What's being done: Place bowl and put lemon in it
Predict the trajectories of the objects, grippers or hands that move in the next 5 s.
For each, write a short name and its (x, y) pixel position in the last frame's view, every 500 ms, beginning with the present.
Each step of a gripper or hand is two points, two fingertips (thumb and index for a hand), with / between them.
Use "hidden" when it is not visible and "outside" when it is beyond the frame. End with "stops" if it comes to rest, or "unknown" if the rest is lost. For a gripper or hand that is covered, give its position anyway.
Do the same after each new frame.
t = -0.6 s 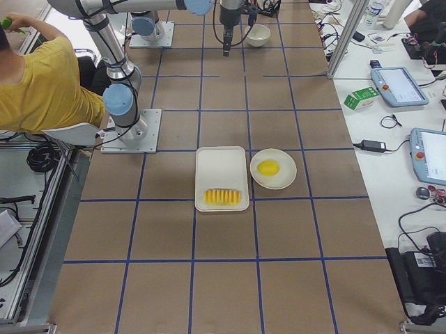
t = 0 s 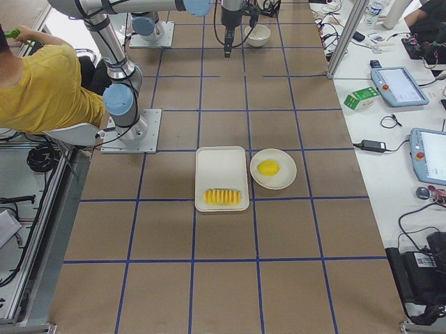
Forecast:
yellow lemon: (268, 168) (268, 168) (268, 168) (268, 168) (268, 168) (267, 169) (267, 168) (264, 151) (261, 114) (258, 86) (254, 68)
white bowl: (257, 35) (257, 35) (257, 35) (257, 35) (257, 35) (258, 35) (257, 36) (253, 49) hidden hidden hidden
green-handled tool: (14, 35) (19, 37) (24, 39) (27, 43) (31, 43) (36, 41) (39, 39) (27, 29) hidden hidden hidden
right gripper: (227, 58)/(228, 54) (242, 89)/(243, 85) (257, 121)/(258, 115) (271, 151)/(270, 144) (274, 165)/(273, 156) (273, 171)/(272, 161) (271, 175)/(271, 165) (269, 158)/(268, 147) (264, 121)/(264, 112) (260, 93)/(260, 85) (256, 75)/(256, 67)
left gripper: outside outside (260, 20)/(261, 17) (260, 27)/(261, 24) (259, 30)/(260, 27) (258, 29)/(259, 27) (256, 31)/(257, 29) (251, 45)/(252, 42) outside outside outside
person's hand: (15, 32)/(14, 38) (19, 34)/(17, 40) (22, 36)/(20, 42) (25, 39)/(23, 44) (30, 39)/(28, 44) (35, 38)/(32, 44) (38, 36)/(34, 41) (23, 25)/(18, 30) outside outside outside

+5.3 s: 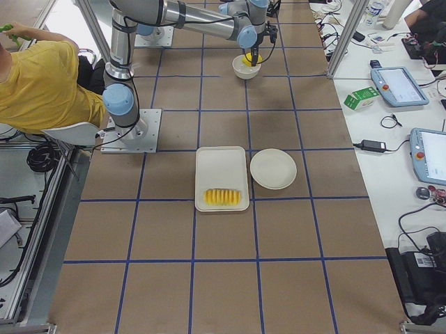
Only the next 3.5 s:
yellow lemon: (252, 59) (247, 62) (246, 65) stops
green-handled tool: (8, 32) (10, 36) (9, 35) (10, 31) (18, 22) (26, 13) (20, 19) (13, 24)
right gripper: (254, 65)/(254, 58) (250, 67)/(250, 60) (249, 70)/(249, 63) (248, 71)/(248, 64) (247, 66)/(247, 60) (246, 62)/(247, 57) (240, 63)/(241, 59) (234, 65)/(235, 60)
person's hand: (8, 28)/(3, 33) (10, 32)/(5, 37) (8, 30)/(3, 35) (8, 25)/(3, 30) (16, 17)/(11, 22) (24, 9)/(19, 14) (17, 14)/(12, 18) (9, 18)/(4, 23)

